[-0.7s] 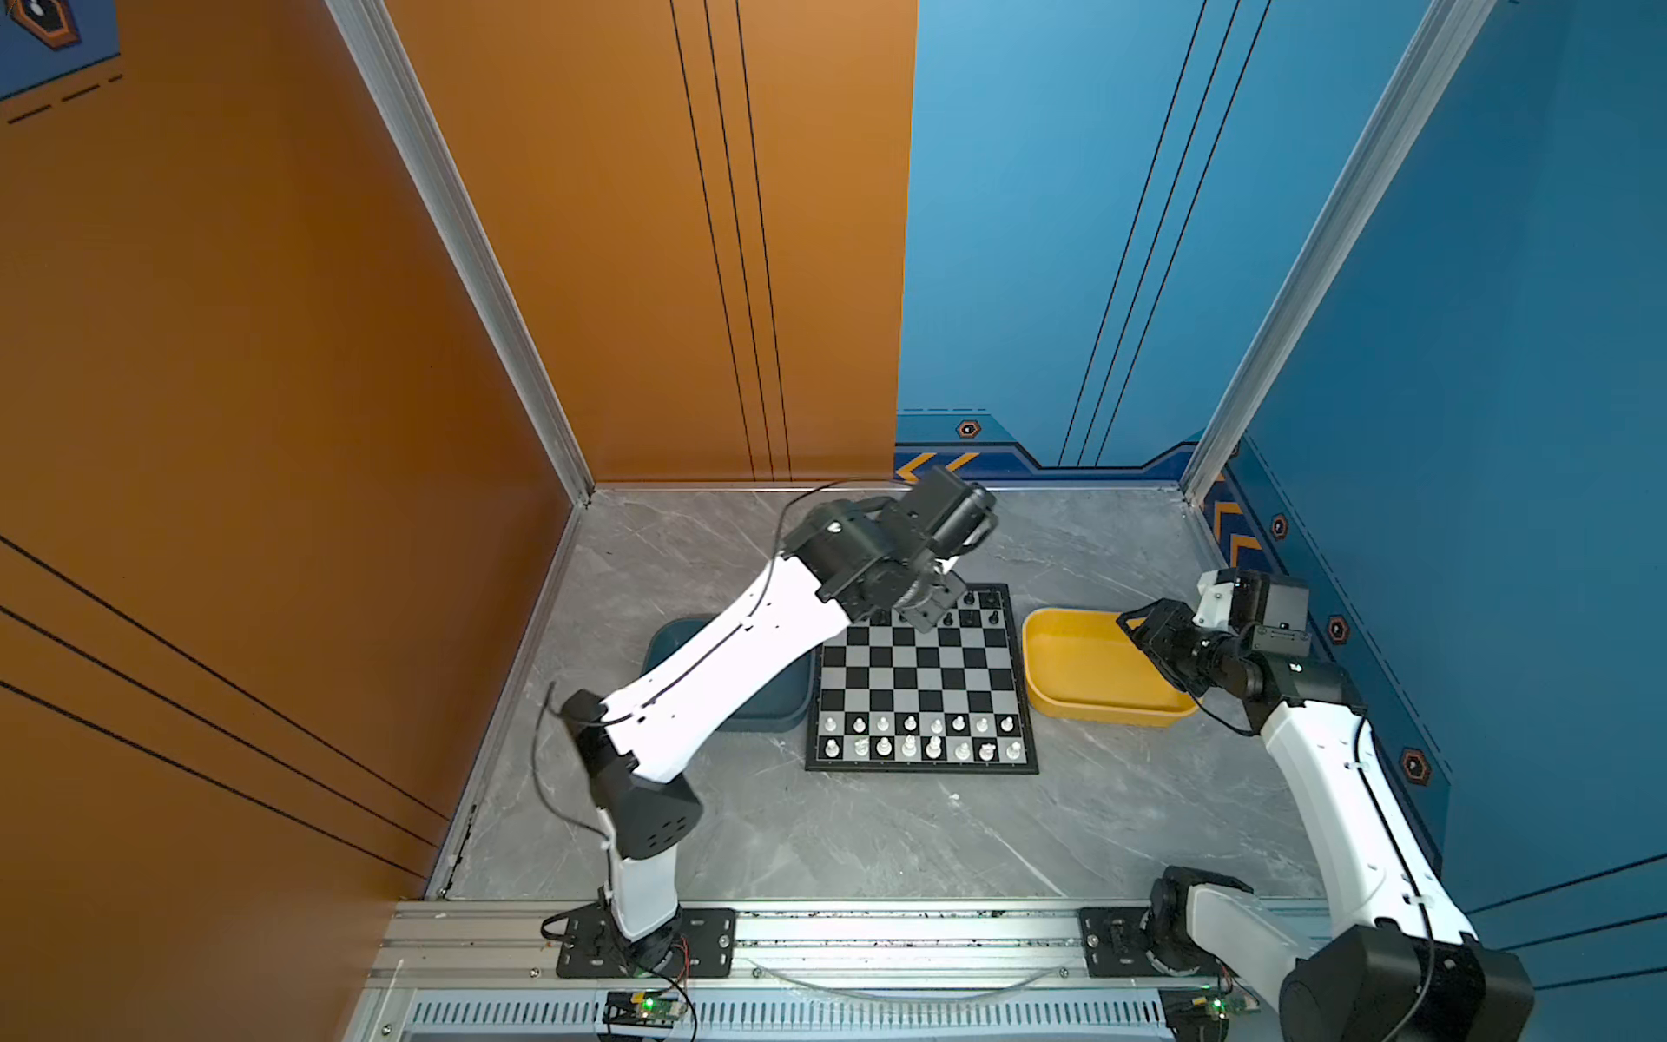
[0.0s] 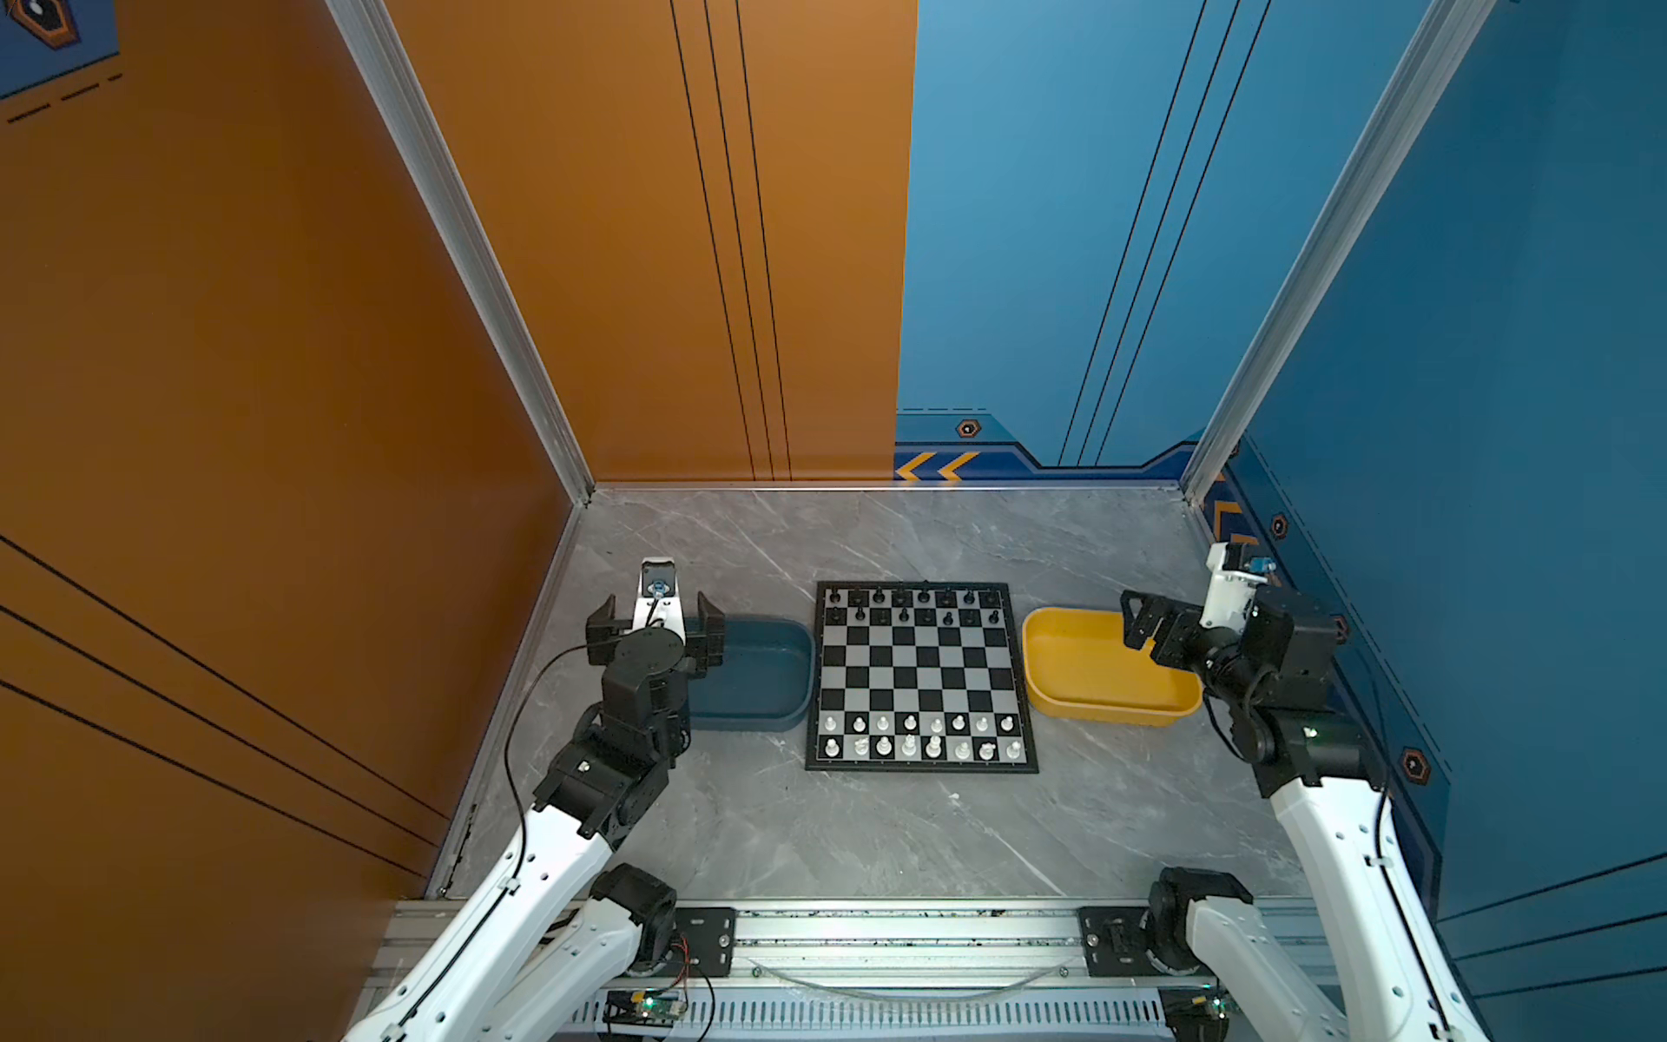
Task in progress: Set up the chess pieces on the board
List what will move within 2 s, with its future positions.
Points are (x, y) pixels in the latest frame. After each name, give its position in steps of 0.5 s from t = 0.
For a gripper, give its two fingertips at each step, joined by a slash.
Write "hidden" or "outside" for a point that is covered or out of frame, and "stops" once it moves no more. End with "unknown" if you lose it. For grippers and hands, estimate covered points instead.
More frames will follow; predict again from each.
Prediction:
robot's left gripper: (621, 599)/(702, 599) (620, 638)/(690, 631) (635, 650)/(701, 645) (644, 646)/(708, 642) (650, 629)/(713, 625)
robot's right gripper: (1125, 596)/(1191, 611) (1102, 621)/(1170, 626) (1080, 626)/(1144, 629) stops

